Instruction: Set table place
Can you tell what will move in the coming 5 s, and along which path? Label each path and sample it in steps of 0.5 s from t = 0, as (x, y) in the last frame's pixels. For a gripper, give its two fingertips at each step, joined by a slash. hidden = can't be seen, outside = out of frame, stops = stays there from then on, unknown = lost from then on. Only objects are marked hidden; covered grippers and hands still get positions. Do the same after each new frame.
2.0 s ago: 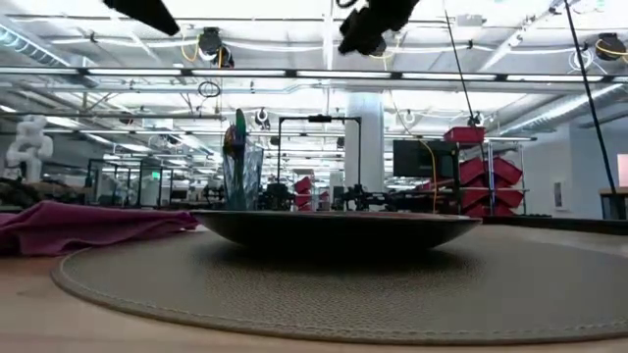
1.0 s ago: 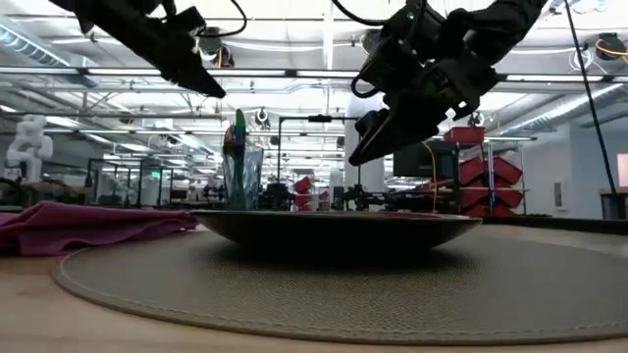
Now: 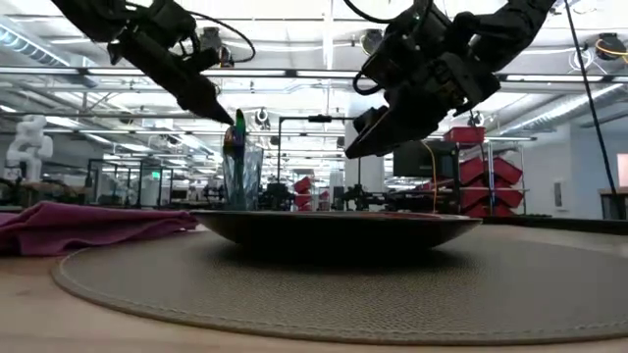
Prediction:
iridescent fork: (238, 170) (239, 170) (239, 170) (244, 168) (247, 167) (253, 160) (254, 136) (247, 99) (210, 93) (154, 109) (97, 125)
iridescent knife: (238, 164) (240, 164) (239, 164) (249, 163) (254, 163) (258, 162) (260, 162) (258, 162) stops
iridescent spoon: (237, 169) (235, 169) (235, 169) (242, 169) (246, 169) (250, 167) stops
clear drinking glass: (242, 183) (241, 183) (241, 183) (249, 183) (254, 182) stops
left gripper: (232, 125)/(234, 122) (235, 135)/(238, 130) (235, 135)/(238, 131) (235, 135)/(238, 131) (236, 135)/(239, 131) (243, 126)/(246, 122) (243, 100)/(246, 97) (235, 62)/(237, 59) (209, 65)/(213, 62) (174, 96)/(179, 93) (138, 127)/(145, 124)

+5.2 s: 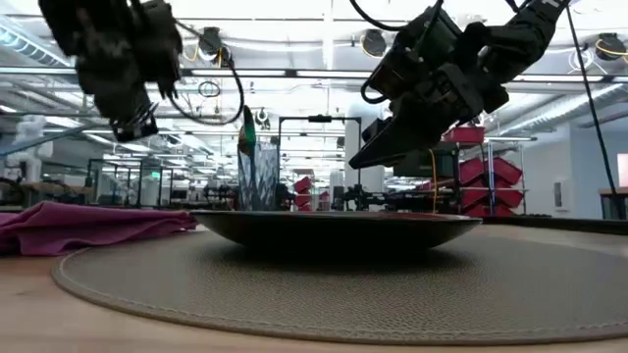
iridescent fork: (75, 131) (95, 172) (111, 194) (114, 205) stops
left gripper: (124, 139)/(132, 136) (137, 169)/(145, 166) (140, 189)/(149, 183) (146, 195)/(152, 180) (168, 178)/(167, 162) (174, 85)/(197, 70) (164, 25)/(183, 16) (161, 19)/(165, 15) (162, 21)/(166, 16) (166, 23)/(170, 19) (172, 27)/(176, 23)
right gripper: (352, 169)/(349, 163) (352, 169)/(349, 163) (352, 169)/(349, 163) (352, 169)/(349, 163) (344, 155)/(343, 149) (322, 104)/(323, 94) (302, 72)/(303, 64) (286, 82)/(285, 76) (267, 102)/(265, 97) (254, 116)/(251, 111) (249, 117)/(248, 112)

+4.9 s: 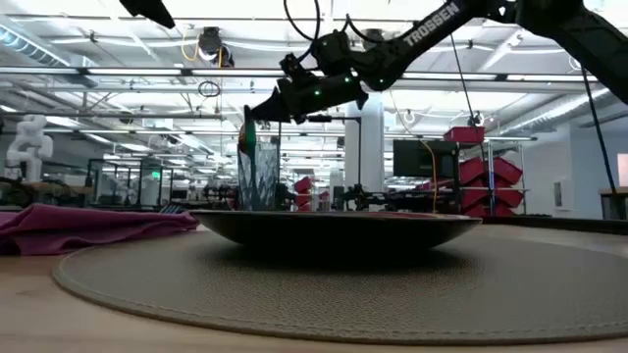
iridescent knife: (253, 162) (253, 162) (252, 160) (250, 157) (249, 145) (253, 119) (263, 89) (278, 67) (306, 61) (384, 125) (462, 189)
left gripper: (171, 28)/(175, 24) (177, 23)/(181, 19) (177, 23)/(181, 19) (177, 23)/(181, 19) (178, 24)/(182, 20) (179, 24)/(182, 21) (179, 26)/(182, 22) (177, 49)/(181, 44) (179, 48)/(184, 43) (179, 54)/(184, 49) (179, 60)/(184, 55)
right gripper: (249, 117)/(248, 112) (249, 116)/(248, 112) (249, 115)/(248, 111) (247, 111)/(247, 107) (247, 97)/(247, 93) (254, 71)/(254, 67) (266, 39)/(266, 35) (277, 13)/(277, 9) (296, 4)/(296, 0) (352, 39)/(354, 35) (408, 73)/(411, 69)

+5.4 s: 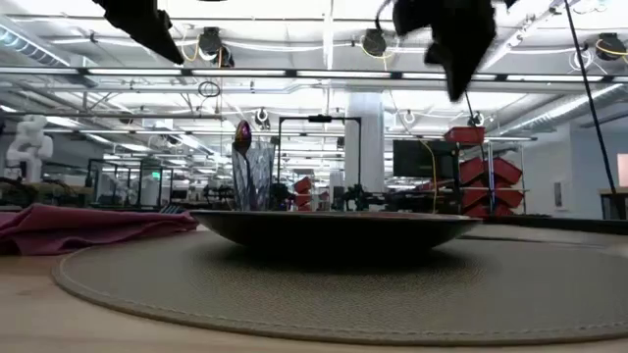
iridescent knife: (525, 240) (525, 240) (525, 240) (525, 240) (509, 241) (494, 239) (486, 237) (488, 237) (492, 235) stops
dark round plate: (336, 229) (336, 229) (336, 229) (334, 229) (292, 232) (298, 232) (312, 231) (330, 230) (353, 228) stops
round brown leather placemat: (351, 280) (351, 280) (351, 280) (350, 281) (313, 293) (317, 293) (327, 291) (346, 283) (373, 273) stops
magenta cloth napkin: (83, 229) (83, 229) (83, 229) (83, 229) (73, 221) (73, 221) (77, 227) (82, 231) stops
left gripper: (180, 65)/(184, 60) (186, 62)/(190, 57) (191, 60)/(195, 55) (194, 56)/(198, 51) (196, 53)/(201, 48) (202, 63)/(207, 58) (208, 70)/(213, 66) (212, 68)/(216, 63) stops
right gripper: (453, 101)/(457, 97) (447, 170)/(452, 166) (444, 229)/(451, 227) (447, 236)/(454, 234) (432, 237)/(439, 235) (430, 236)/(437, 234) (431, 235)/(439, 233) (436, 233)/(444, 231) (444, 225)/(450, 222) (447, 219)/(453, 216) (454, 228)/(462, 227)

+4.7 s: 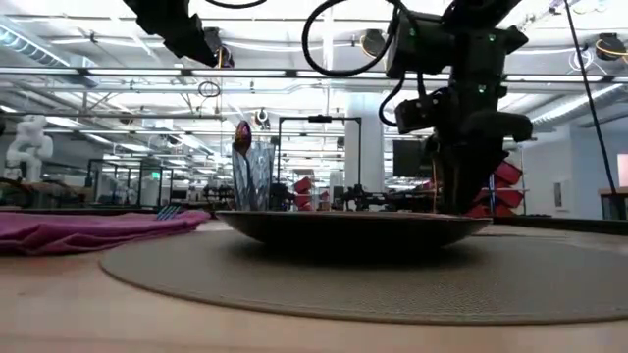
iridescent knife: (492, 235) (496, 235) (493, 235) (490, 234) (489, 233) (489, 233) (489, 233) (488, 233) (483, 233) (475, 230) (476, 230)
dark round plate: (353, 228) (353, 228) (350, 228) (353, 228) (354, 228) (354, 228) (354, 228) (354, 228) (364, 228) (390, 227) (392, 227)
round brown leather placemat: (373, 273) (373, 273) (370, 271) (374, 268) (376, 267) (376, 267) (376, 267) (376, 267) (387, 264) (414, 258) (415, 258)
left gripper: (213, 67)/(217, 62) (213, 66)/(217, 61) (212, 64)/(216, 59) (211, 63)/(215, 58) (211, 62)/(215, 57) (211, 58)/(215, 53) (208, 59)/(213, 54) (213, 124)/(218, 116) (214, 185)/(219, 177) (203, 219)/(211, 216) (210, 227)/(218, 225)
right gripper: (449, 220)/(455, 217) (456, 234)/(467, 233) (451, 234)/(461, 233) (454, 221)/(461, 219) (470, 208)/(477, 206) (497, 221)/(504, 219) (520, 235)/(527, 234) (520, 237)/(527, 236) (512, 231)/(519, 229) (500, 217)/(508, 215) (475, 221)/(482, 220)

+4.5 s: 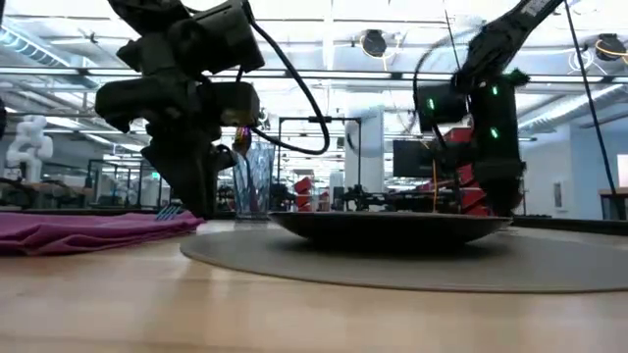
iridescent knife: (475, 230) (476, 230) (477, 230) (482, 233) (511, 239) (526, 242) (530, 242) (530, 242) (521, 242) (499, 242) (477, 241)
dark round plate: (390, 227) (392, 227) (394, 227) (381, 228) (363, 232) (356, 233) stops
round brown leather placemat: (414, 258) (415, 258) (417, 258) (402, 266) (370, 287) (358, 293) stops
left gripper: (203, 219)/(211, 216) (210, 227)/(218, 225) (217, 236)/(225, 234) (201, 239)/(212, 237) (190, 239)/(202, 237) stops
right gripper: (500, 217)/(508, 215) (475, 221)/(482, 220) (449, 226)/(457, 225) (451, 231)/(459, 230) (486, 239)/(495, 238) (521, 228)/(529, 226) (554, 229)/(563, 227) (588, 241)/(599, 240) (583, 244)/(594, 243) (520, 233)/(529, 232) (456, 223)/(464, 221)

